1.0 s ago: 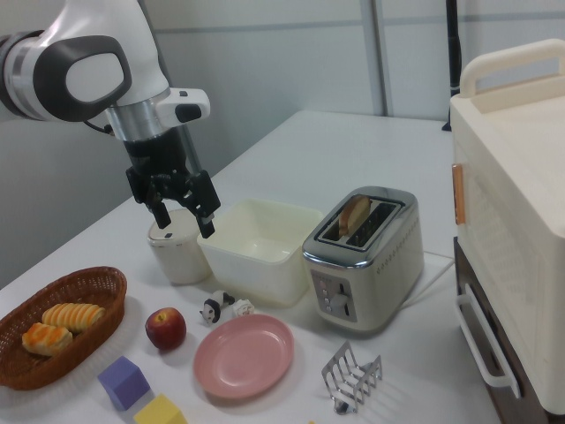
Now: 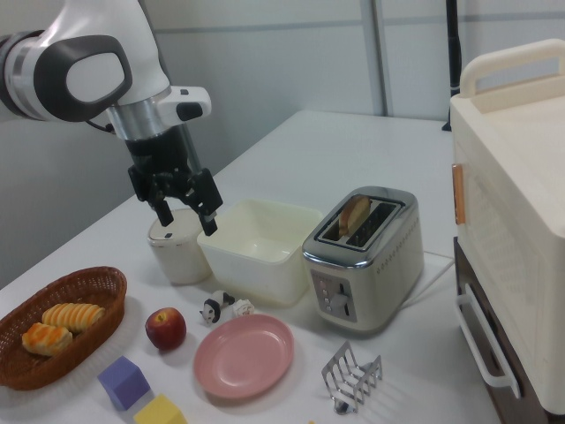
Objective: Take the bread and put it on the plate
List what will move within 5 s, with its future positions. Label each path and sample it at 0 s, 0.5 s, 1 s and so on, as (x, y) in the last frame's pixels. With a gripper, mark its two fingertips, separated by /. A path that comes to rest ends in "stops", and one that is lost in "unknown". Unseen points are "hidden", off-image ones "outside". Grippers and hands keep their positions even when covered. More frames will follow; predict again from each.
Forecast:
slice of bread: (356, 233) (356, 233) (356, 233) (356, 233) (356, 233) (356, 232) (356, 226) (356, 221) (354, 205) (348, 175) (322, 189)
gripper: (211, 233)/(171, 225) (235, 213)/(196, 206) (297, 215)/(259, 208) (347, 215)/(309, 208) (363, 228)/(326, 222) (369, 221)/(337, 216) (353, 218)/(349, 217) (353, 212)/(349, 212) (350, 187)/(346, 187) (342, 157)/(338, 157) (328, 160)/(324, 160)

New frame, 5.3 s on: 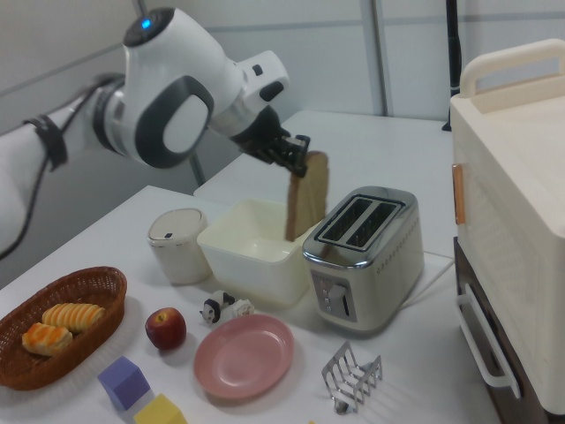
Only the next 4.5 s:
slice of bread: (307, 196) (265, 247) (233, 286) (227, 310) (229, 324) (235, 333) (242, 342) (254, 352) stops
gripper: (305, 171)/(301, 171) (269, 215)/(265, 215) (240, 255)/(235, 255) (232, 281)/(228, 280) (235, 294)/(230, 293) (222, 290)/(217, 289) (237, 292)/(205, 287) (243, 284)/(202, 278) (245, 254)/(203, 249) (225, 248)/(186, 240)

